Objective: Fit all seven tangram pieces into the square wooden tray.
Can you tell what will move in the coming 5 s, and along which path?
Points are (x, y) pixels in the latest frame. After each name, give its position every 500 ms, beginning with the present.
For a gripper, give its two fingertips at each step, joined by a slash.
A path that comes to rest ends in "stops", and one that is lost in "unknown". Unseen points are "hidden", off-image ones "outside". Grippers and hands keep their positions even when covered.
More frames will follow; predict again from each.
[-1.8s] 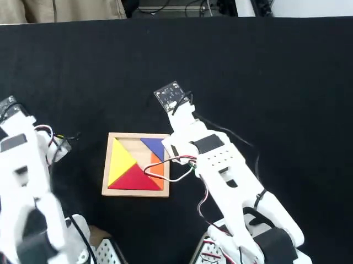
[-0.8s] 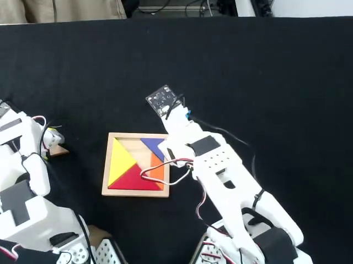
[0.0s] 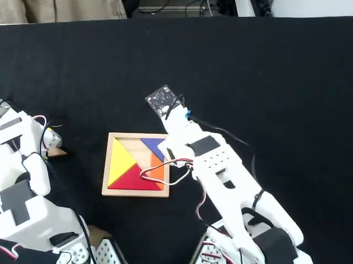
small brown triangle piece: (55, 151) (56, 150) (57, 151) (61, 150) (64, 148) (65, 147) stops
left gripper: (45, 157)/(58, 147) (46, 156)/(59, 145) (46, 156)/(59, 146) (57, 143)/(69, 135) (56, 140)/(73, 133) (48, 144)/(72, 136) (46, 148)/(73, 138) (50, 152)/(74, 139) (53, 156)/(76, 140) stops

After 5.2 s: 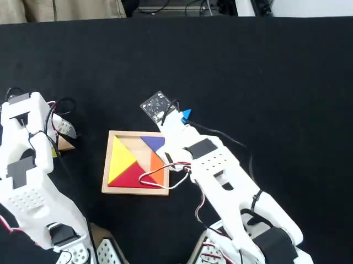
left gripper: (54, 157)/(76, 138) (54, 157)/(75, 138) (53, 156)/(74, 138) (52, 156)/(73, 138) (52, 157)/(73, 138) (54, 155)/(71, 139) (56, 149)/(67, 139) (50, 136)/(60, 130) (37, 118)/(47, 114) (0, 184)/(3, 177) (0, 208)/(7, 202)
right gripper: (168, 151)/(175, 147) (168, 151)/(175, 147) (168, 151)/(175, 147) (168, 151)/(175, 147) (167, 151)/(175, 147) (167, 151)/(175, 147) (167, 152)/(175, 147) (167, 151)/(175, 147) (166, 151)/(174, 146) (120, 154)/(126, 145) (82, 152)/(87, 140)

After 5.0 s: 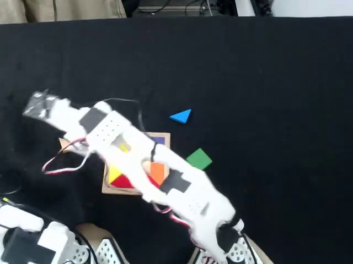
right gripper: (82, 152)/(87, 140) (65, 163)/(71, 143) (68, 163)/(73, 145) (69, 161)/(73, 146) (72, 158)/(75, 145) (76, 151)/(83, 140) (64, 160)/(78, 146) (59, 166)/(74, 152) (63, 163)/(76, 150) (65, 161)/(77, 148) (67, 158)/(79, 147)

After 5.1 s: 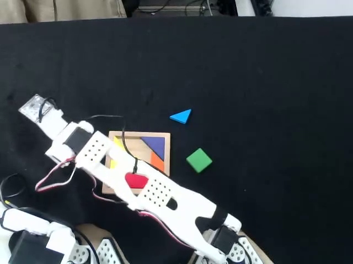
left gripper: (1, 210)/(8, 205) (1, 210)/(8, 205) (1, 210)/(8, 205) (1, 210)/(8, 205) (1, 210)/(8, 205) (1, 210)/(8, 205) (6, 207)/(14, 201) (19, 179)/(28, 173) (47, 162)/(54, 159) (64, 164)/(65, 153) (70, 166)/(68, 149)
right gripper: (67, 158)/(79, 146) (61, 163)/(73, 151) (61, 163)/(73, 151) (64, 163)/(73, 152) (64, 162)/(72, 152) (65, 158)/(72, 148) (71, 143)/(79, 134) (115, 105)/(127, 97) (195, 94)/(211, 91) (221, 113)/(238, 112) (235, 131)/(251, 131)

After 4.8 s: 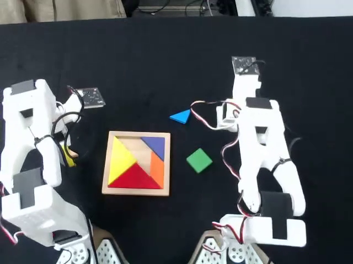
small brown triangle piece: (66, 153) (66, 153) (66, 153) (73, 145) (85, 131) (97, 117) (105, 118) stops
left gripper: (72, 166)/(70, 149) (67, 165)/(65, 149) (62, 164)/(60, 149) (67, 157)/(67, 145) (78, 145)/(81, 138) (90, 133)/(96, 130) (92, 123)/(101, 117) (82, 121)/(104, 111) (88, 121)/(108, 115) (94, 122)/(112, 120) (96, 123)/(112, 123)
right gripper: (230, 127)/(247, 126) (242, 138)/(258, 138) (255, 149)/(270, 150) (258, 153)/(273, 155) stops

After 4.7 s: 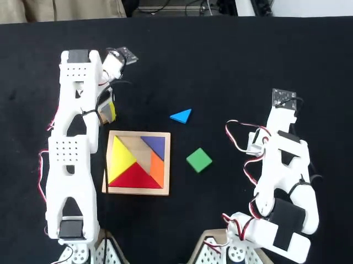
small brown triangle piece: (105, 118) (104, 119) (104, 119) (103, 120) (105, 120) (106, 122) (131, 148) (146, 162) (149, 162) (150, 163) (152, 165)
square wooden tray: (137, 163) (137, 163) (137, 163) (137, 163) (137, 163) (137, 163) (137, 163) (139, 163) (142, 163) (143, 164) (145, 166)
purple triangle piece: (157, 145) (157, 145) (157, 145) (157, 145) (157, 145) (157, 145) (157, 145) (159, 145) (161, 145) (163, 146) (165, 148)
orange parallelogram piece: (157, 169) (157, 169) (157, 169) (157, 169) (157, 169) (157, 169) (157, 169) (159, 169) (161, 169) (162, 171) (163, 173)
left gripper: (96, 122)/(113, 122) (97, 124)/(112, 124) (97, 125)/(110, 126) (98, 127)/(109, 128) (100, 126)/(110, 127) (103, 127)/(114, 126) (125, 148)/(138, 149) (134, 160)/(152, 161) (130, 154)/(152, 155) (124, 149)/(148, 150) (119, 148)/(144, 149)

